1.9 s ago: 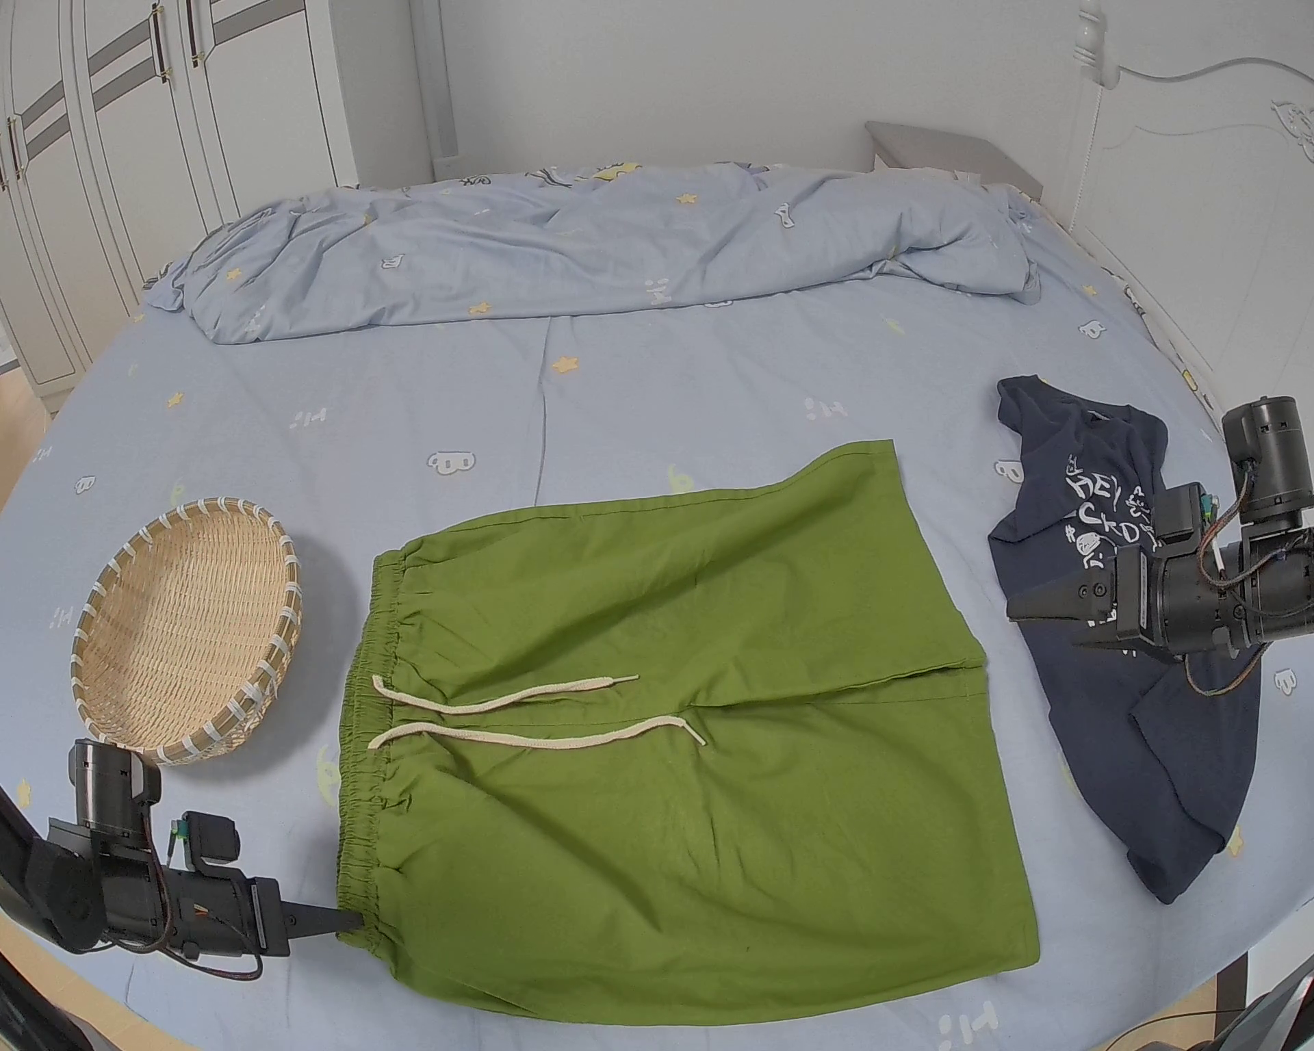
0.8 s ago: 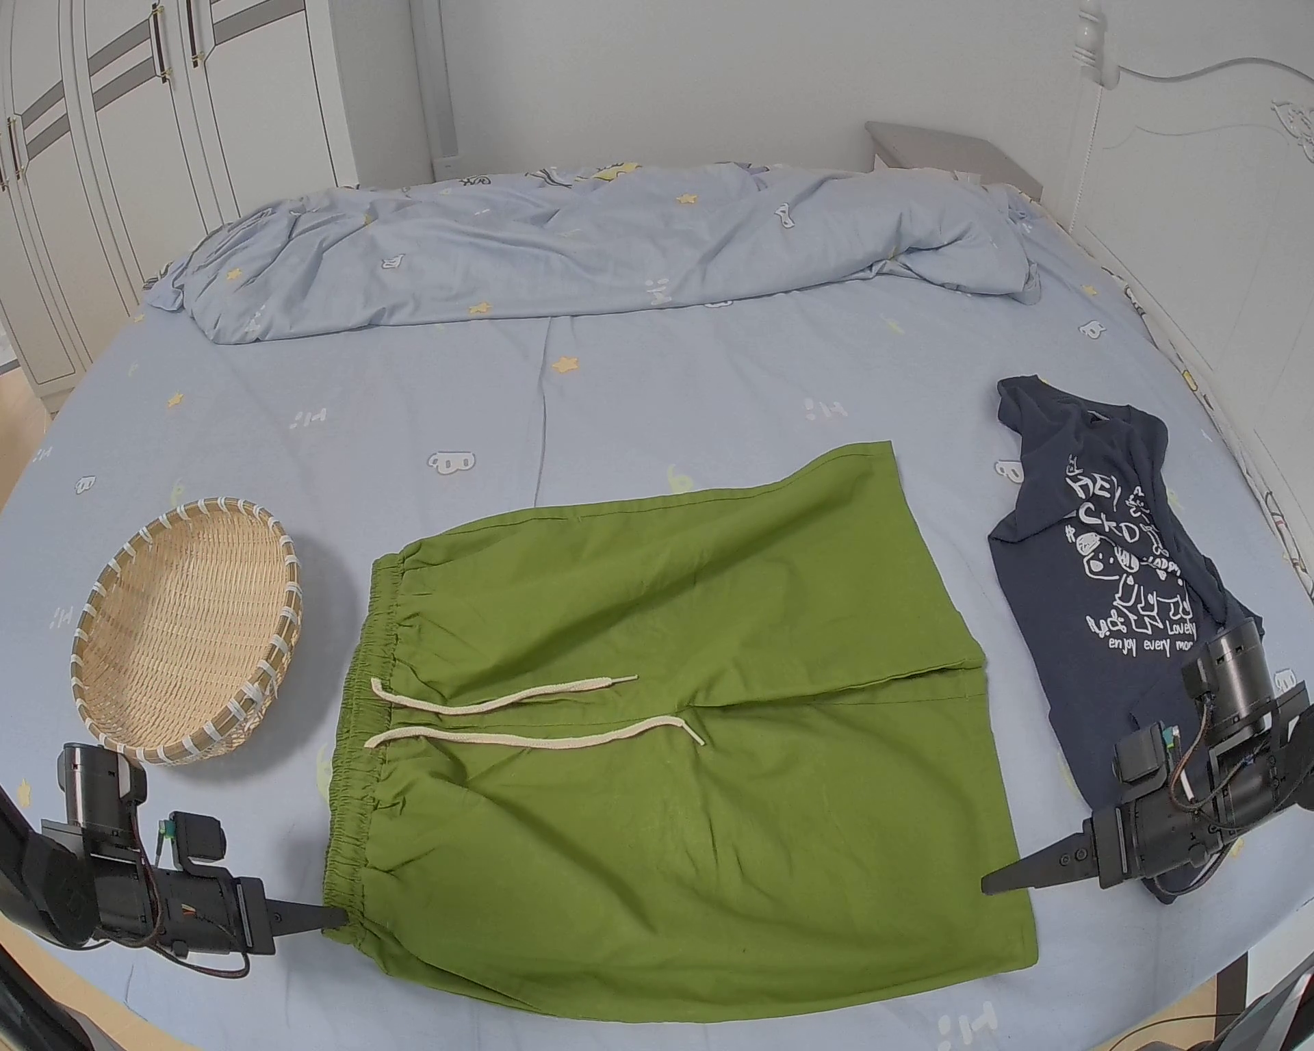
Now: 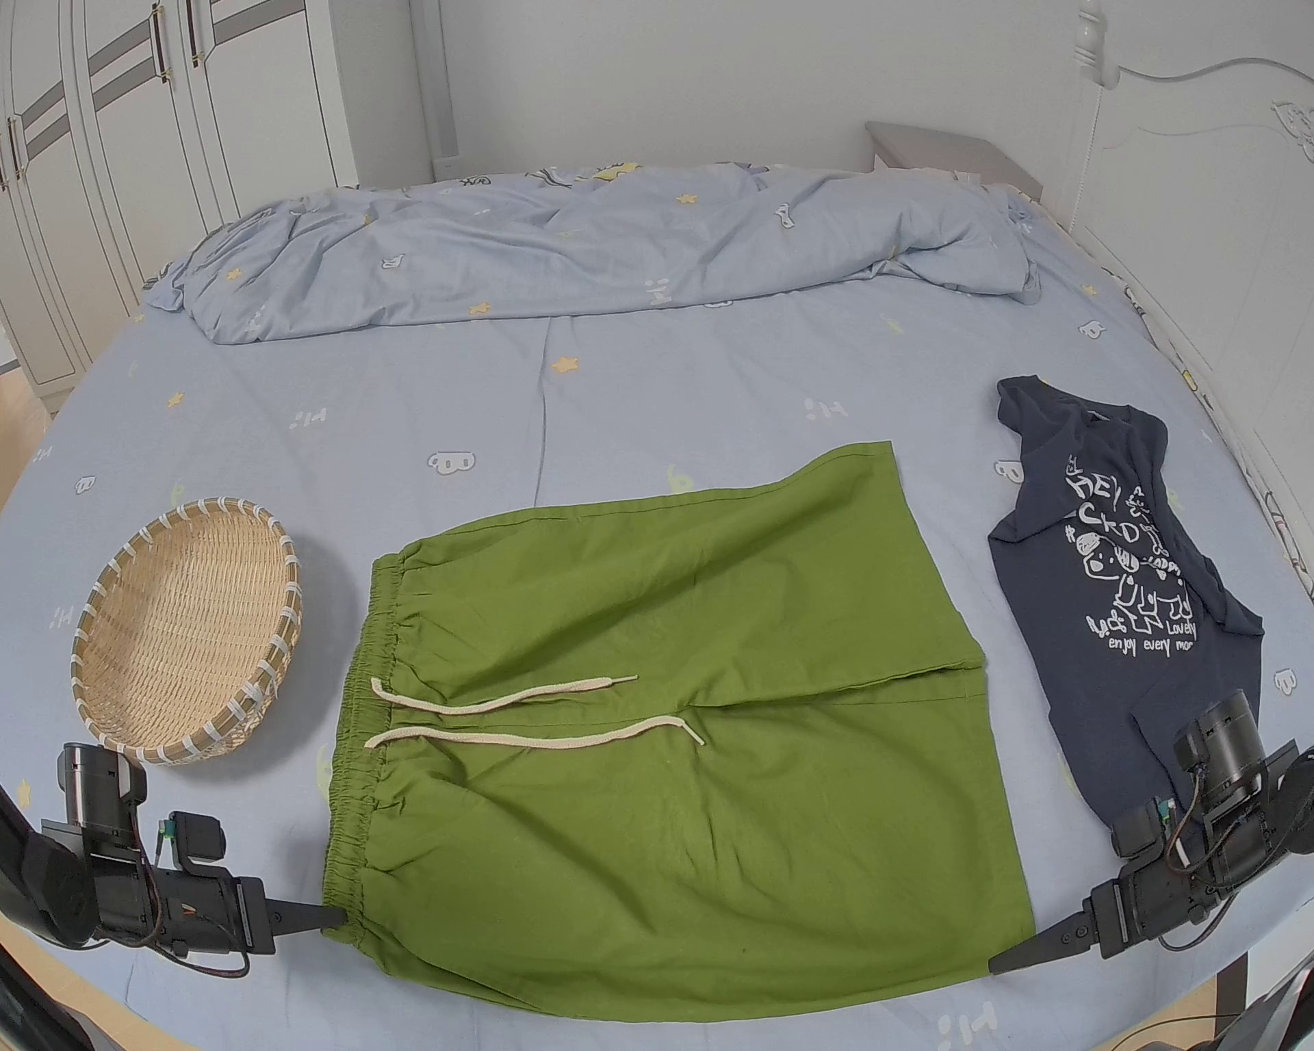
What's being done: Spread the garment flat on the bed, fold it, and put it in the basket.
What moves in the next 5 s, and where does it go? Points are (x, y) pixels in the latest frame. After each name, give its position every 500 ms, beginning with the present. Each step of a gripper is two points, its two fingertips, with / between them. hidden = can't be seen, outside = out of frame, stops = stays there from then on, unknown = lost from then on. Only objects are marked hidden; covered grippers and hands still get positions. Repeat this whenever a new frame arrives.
green shorts: (684, 751) (684, 751) (684, 751) (684, 747) (689, 776) (690, 761) (700, 688) (693, 650) (682, 624) (672, 598) (681, 592)
robot's left gripper: (338, 910)/(342, 910) (338, 911)/(343, 911) (338, 910)/(342, 910) (334, 908)/(339, 908) (312, 941)/(316, 940) (305, 937)/(309, 937) (277, 765)/(281, 762) (282, 571)/(286, 564) (319, 548)/(323, 541) (334, 567)/(338, 560) (339, 568)/(343, 562)
robot's right gripper: (993, 966)/(1045, 951) (971, 975)/(1022, 960) (965, 966)/(1009, 955) (1011, 953)/(1015, 953) (1041, 1019)/(1045, 1018) (1057, 975)/(1061, 973) (1096, 711)/(1099, 713) (1045, 415)/(1051, 419) (964, 443)/(970, 447) (968, 439)/(975, 443) (1031, 380)/(1038, 386)

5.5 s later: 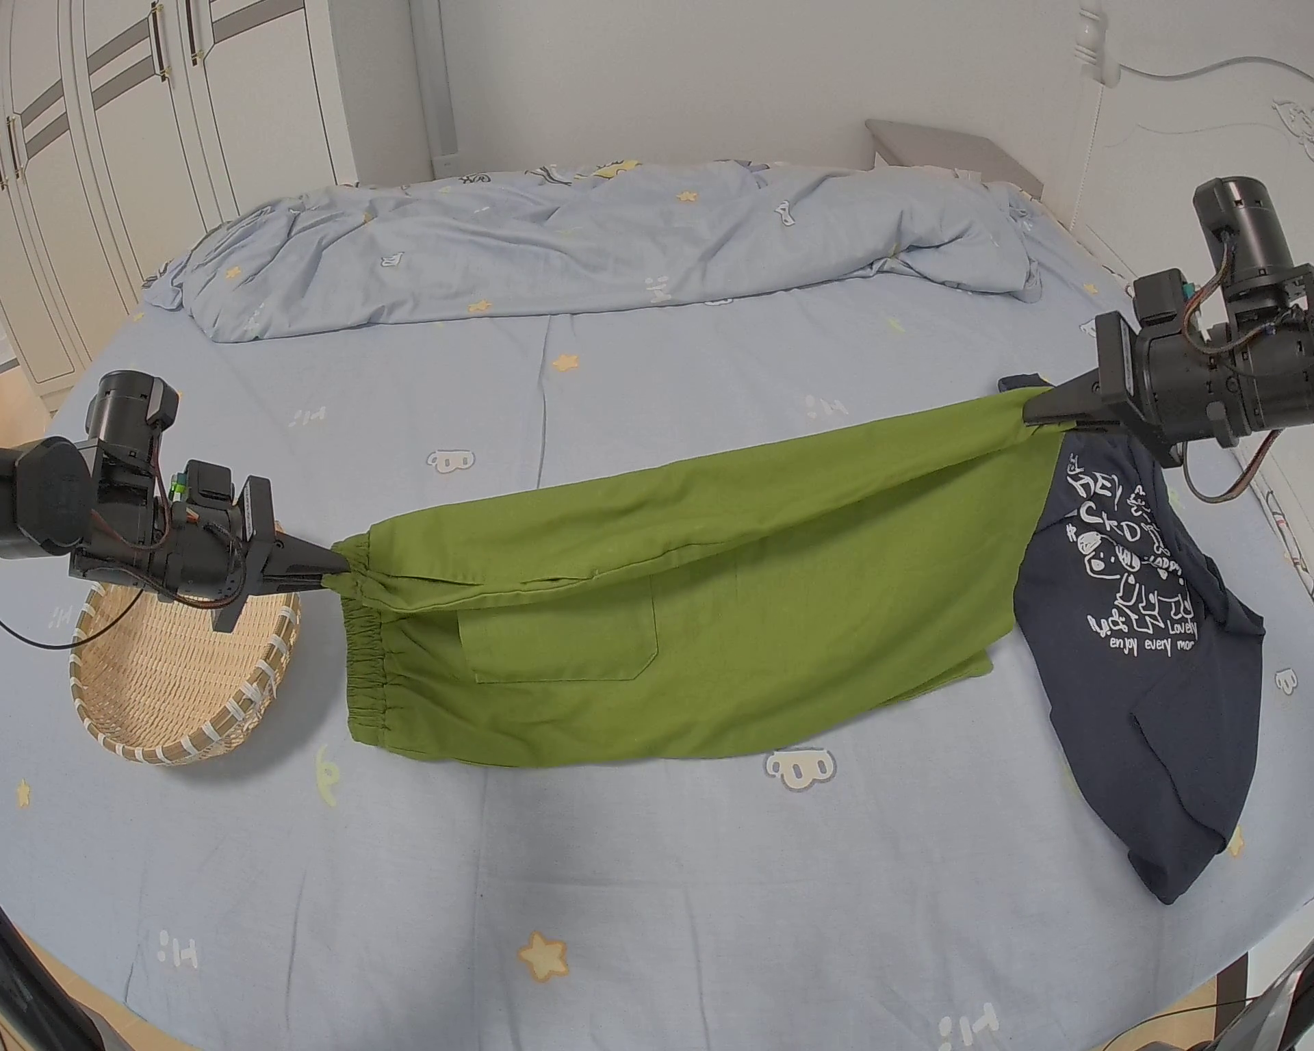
green shorts: (696, 591) (676, 610) (661, 614) stops
robot's left gripper: (341, 569)/(346, 563) (339, 571)/(343, 565) (336, 573)/(341, 567) (338, 575)/(342, 568) (343, 588)/(347, 582) (341, 608)/(374, 563) (369, 616)/(426, 546) (407, 598)/(462, 534) (408, 522)/(455, 449) (406, 521)/(452, 444) (358, 617)/(422, 567)
robot's right gripper: (1027, 417)/(1034, 422) (993, 467)/(1000, 471) (960, 479)/(966, 482) (936, 494)/(943, 497) (930, 502)/(936, 505) (900, 509)/(947, 527) (895, 509)/(966, 544) (926, 486)/(994, 530) (942, 479)/(1009, 524) stops

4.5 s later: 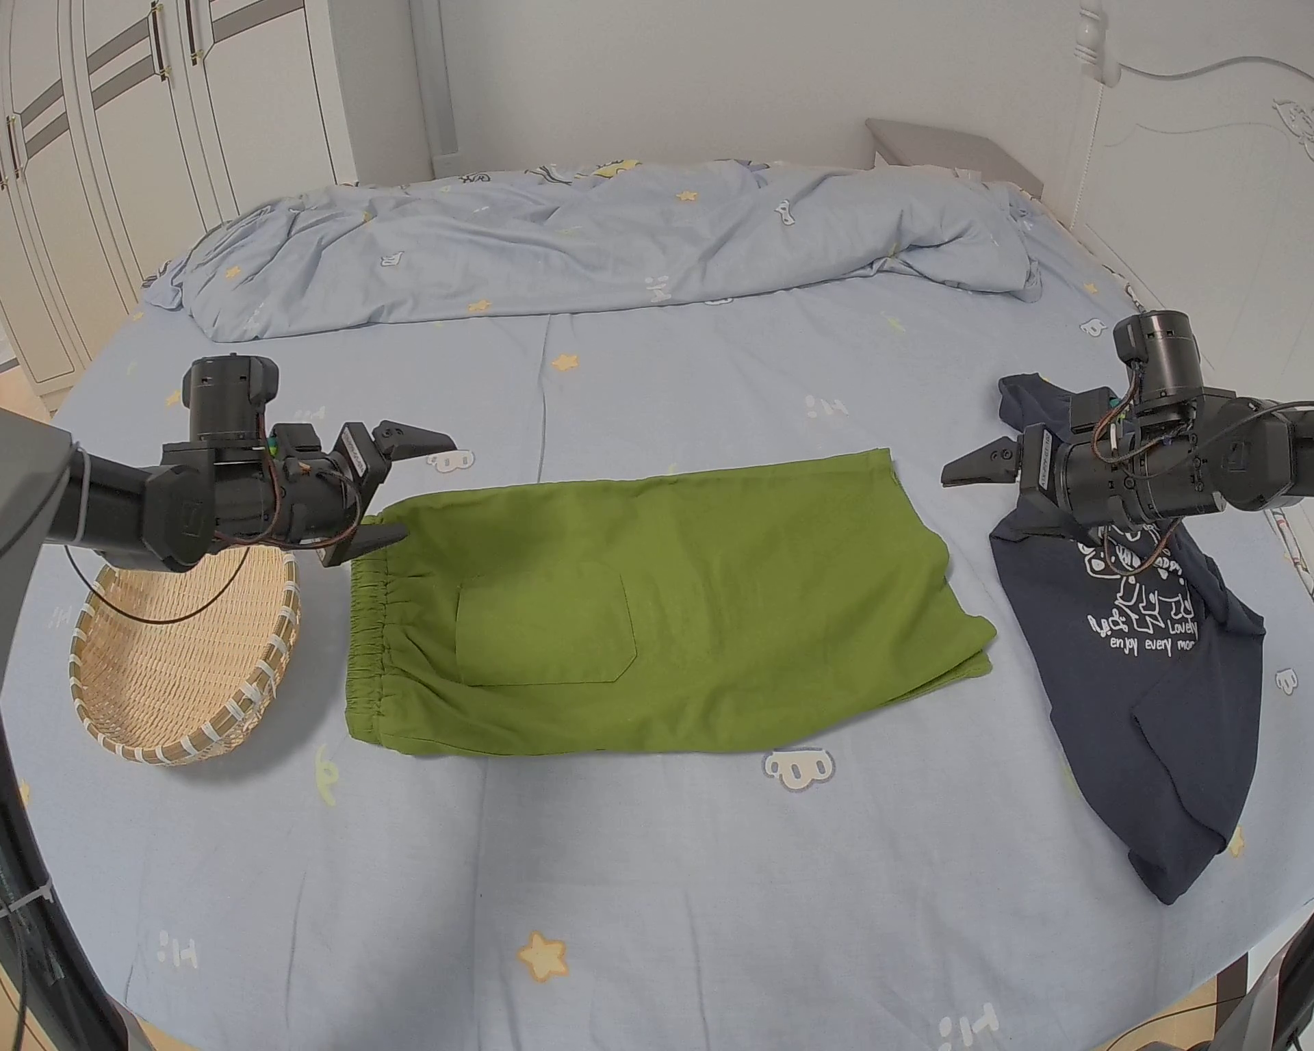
robot's left gripper: (406, 521)/(452, 444) (358, 617)/(422, 567) (348, 646)/(420, 612) (368, 665)/(442, 635) (383, 695)/(460, 672) (373, 709)/(452, 699) (344, 673)/(415, 654) (374, 655)/(443, 627) (366, 653)/(432, 623) (401, 648)/(449, 599) (399, 647)/(445, 598)

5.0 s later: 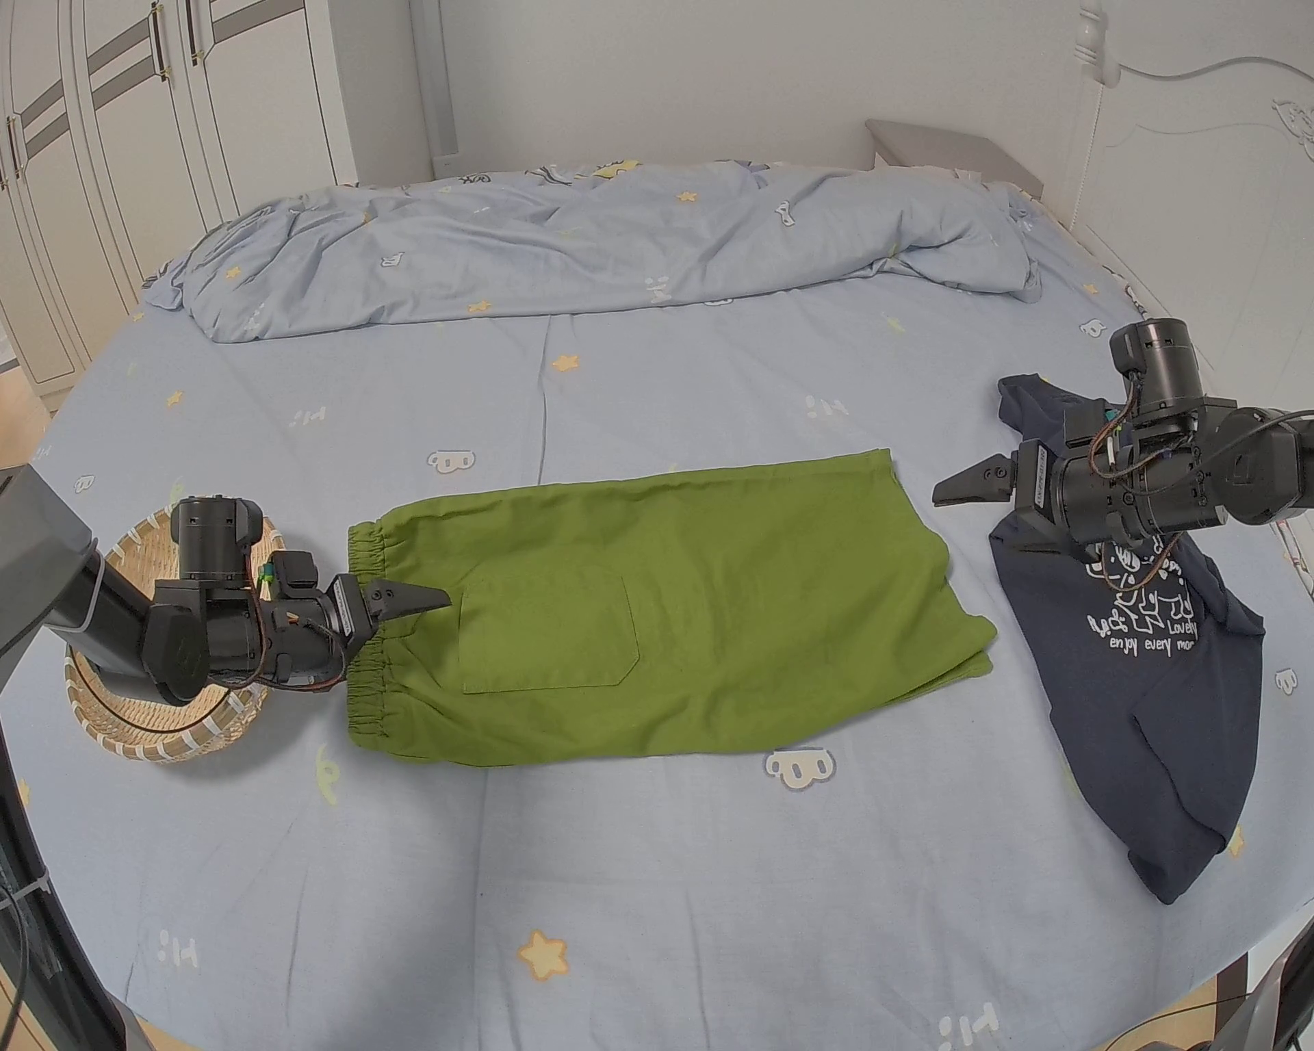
green shorts: (653, 612) (651, 610) (645, 601) (644, 601) (643, 601) (646, 614) (653, 636) (659, 657) (658, 797) (658, 840) (641, 840)
robot's left gripper: (399, 647)/(445, 598) (418, 627)/(425, 619) (405, 594)/(412, 585) (403, 589)/(410, 580) (403, 589)/(410, 581) (402, 589)/(409, 580) (395, 587)/(402, 578) (388, 634)/(395, 625) (366, 786)/(374, 781) (366, 816)/(374, 813) (365, 814)/(373, 809)
robot's right gripper: (938, 498)/(1006, 541) (943, 497)/(1010, 541) (980, 549)/(1027, 595) (945, 600)/(990, 642) (924, 621)/(969, 662) (941, 642)/(955, 655) (962, 636)/(966, 639) (1007, 737)/(1011, 739) (1032, 904)/(1036, 905) (1036, 925)/(1052, 923) (1045, 809)/(1099, 813)

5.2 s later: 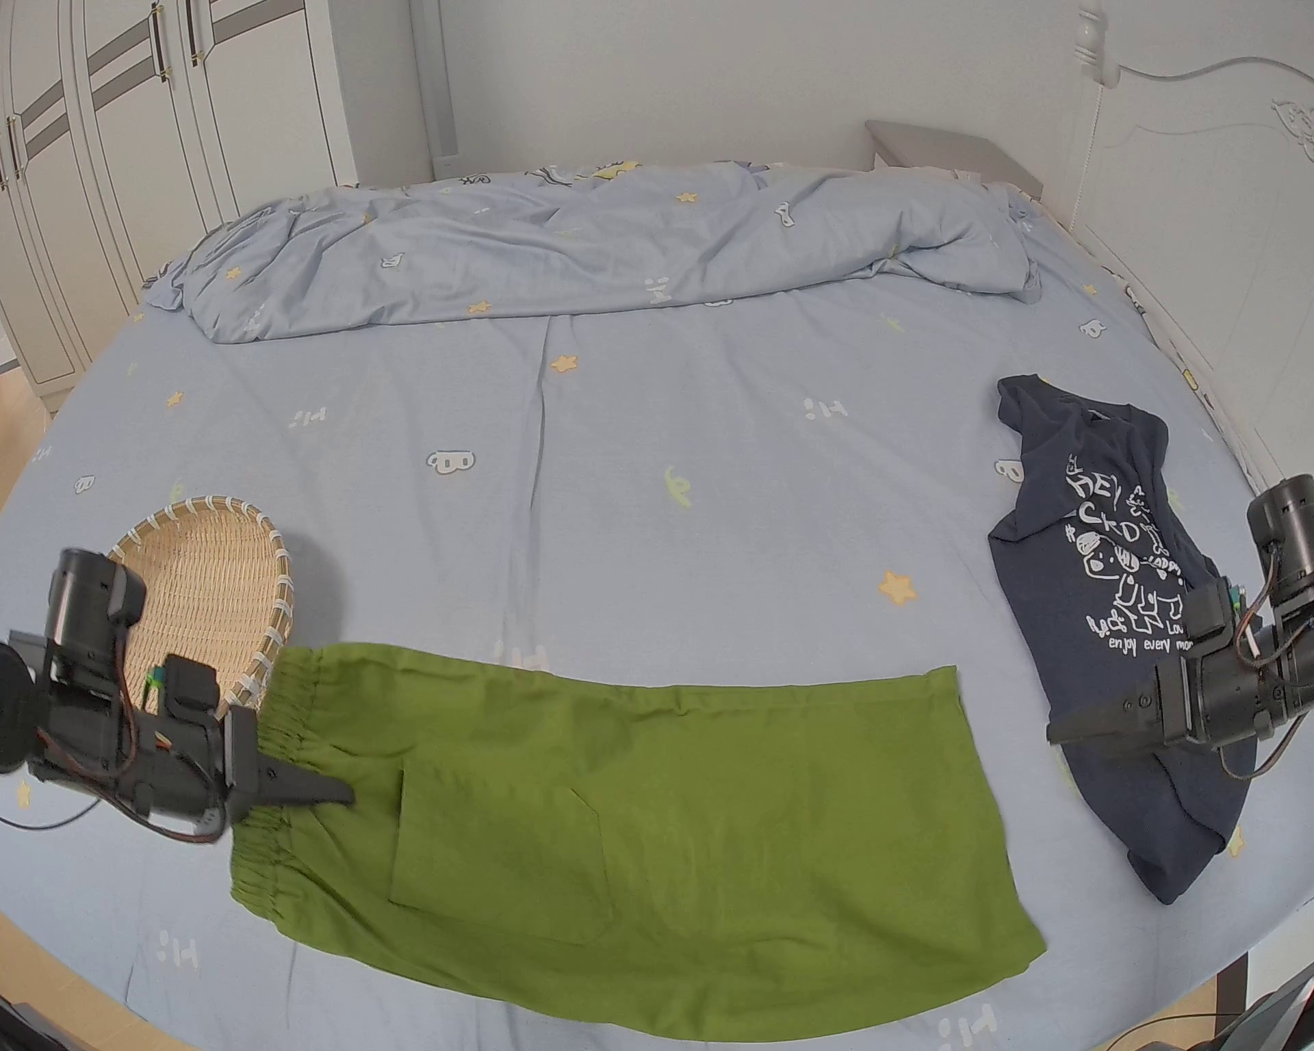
green shorts: (634, 840) (573, 817) (591, 794) (669, 808) (721, 825) (741, 840) (745, 845) stops
robot's left gripper: (342, 799)/(351, 792) (285, 743)/(294, 735) (370, 698)/(388, 690) (574, 703)/(600, 694) (689, 765)/(719, 760) (756, 761)/(941, 716) (708, 730)/(870, 657) (556, 749)/(662, 709) (535, 819)/(624, 803) (625, 865)/(702, 860) (650, 878)/(723, 875)
robot's right gripper: (1052, 736)/(1106, 750) (1060, 679)/(1115, 702) (1065, 673)/(1119, 696) (1074, 668)/(1126, 692) (1076, 670)/(1127, 693) (1077, 672)/(1129, 695) (1054, 692)/(1110, 708) (938, 772)/(1001, 763) (880, 850)/(943, 829) (899, 825)/(959, 808) (906, 817)/(965, 801)

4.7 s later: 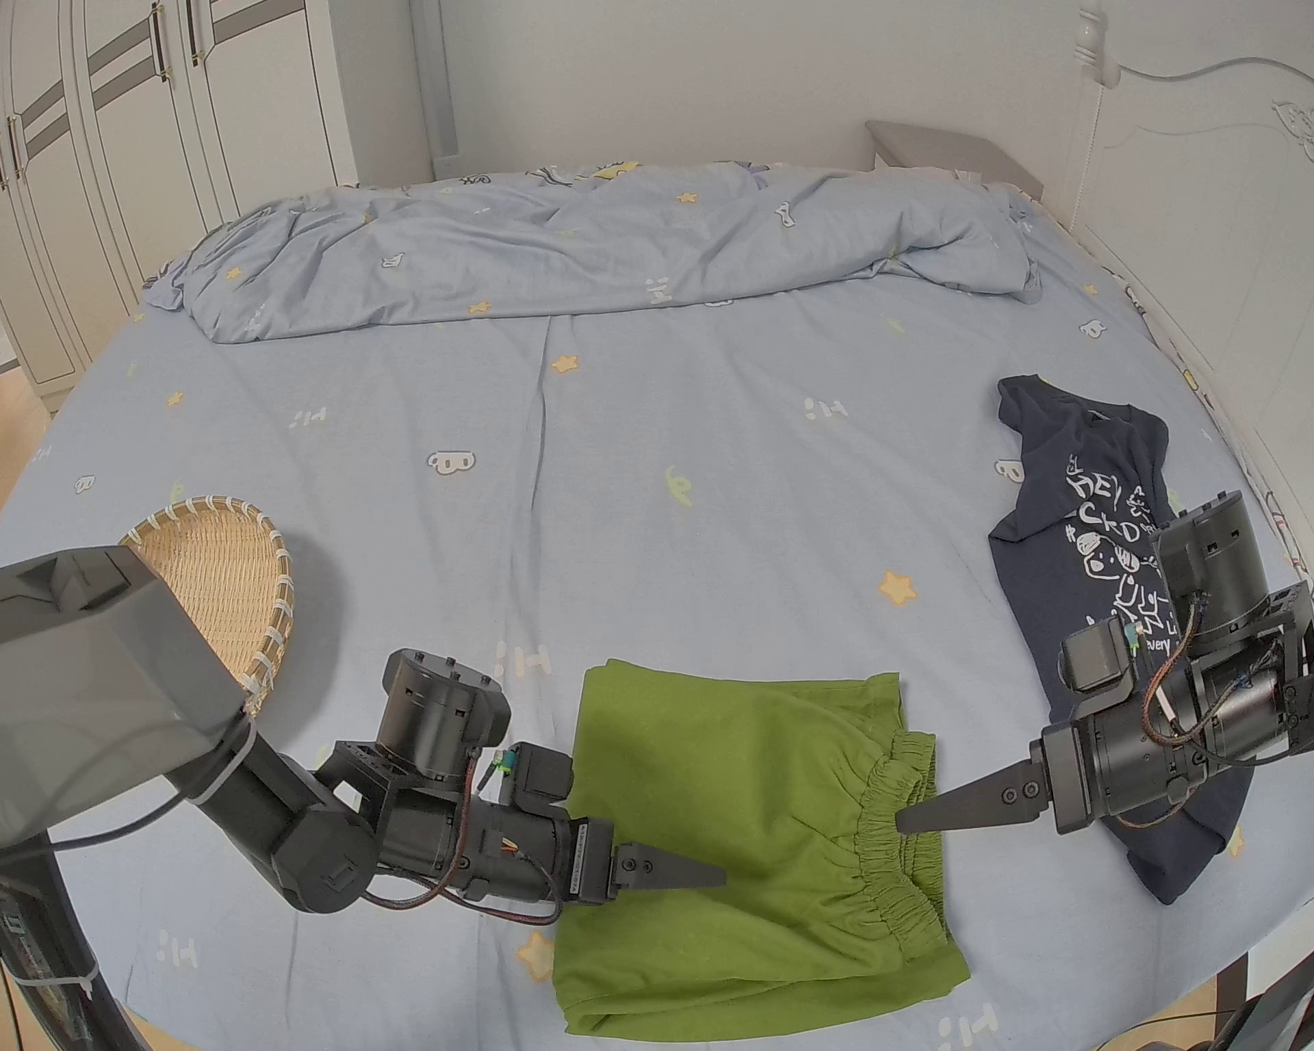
green shorts: (749, 850) (758, 845) (715, 803) (635, 819) (590, 812) (555, 795) (519, 778) (491, 739) (401, 635) (329, 575) (315, 601)
robot's left gripper: (644, 875)/(720, 873) (676, 864)/(702, 861) (660, 783)/(669, 778) (581, 813)/(591, 810) (443, 743)/(452, 743) (440, 734)/(449, 734) (446, 771)/(456, 774) (449, 741)/(461, 749) (346, 598)/(357, 604) (265, 489)/(274, 490) (245, 479)/(254, 479)
robot's right gripper: (902, 822)/(961, 805) (909, 814)/(967, 798) (925, 793)/(981, 782) (933, 781)/(988, 772) (935, 779)/(989, 770) (934, 780)/(989, 771) (934, 779)/(988, 770) (942, 761)/(996, 756) (943, 761)/(997, 756) (946, 757)/(1000, 752) (953, 753)/(1004, 748)

